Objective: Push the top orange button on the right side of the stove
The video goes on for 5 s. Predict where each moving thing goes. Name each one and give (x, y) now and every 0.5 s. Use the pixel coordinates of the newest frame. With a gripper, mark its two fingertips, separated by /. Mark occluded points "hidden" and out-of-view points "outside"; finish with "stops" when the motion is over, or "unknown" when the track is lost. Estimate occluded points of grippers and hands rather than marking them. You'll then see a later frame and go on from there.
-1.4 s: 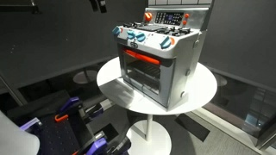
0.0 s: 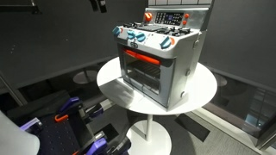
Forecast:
black robot gripper: (95, 11)/(103, 12) (101, 7)/(110, 7) outside outside outside (164, 5)/(176, 4) (175, 9)/(187, 9) (180, 14)/(192, 14) (179, 18)/(191, 18) (181, 18)/(193, 18) (182, 17)/(194, 18)

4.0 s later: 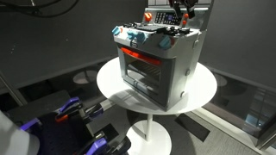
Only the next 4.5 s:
black robot gripper: (179, 18)/(191, 18) (181, 18)/(193, 18) (182, 17)/(194, 18) (184, 17)/(196, 18) (185, 18)/(197, 20) (183, 18)/(194, 20) (171, 15)/(180, 16) (146, 7)/(154, 8) outside outside

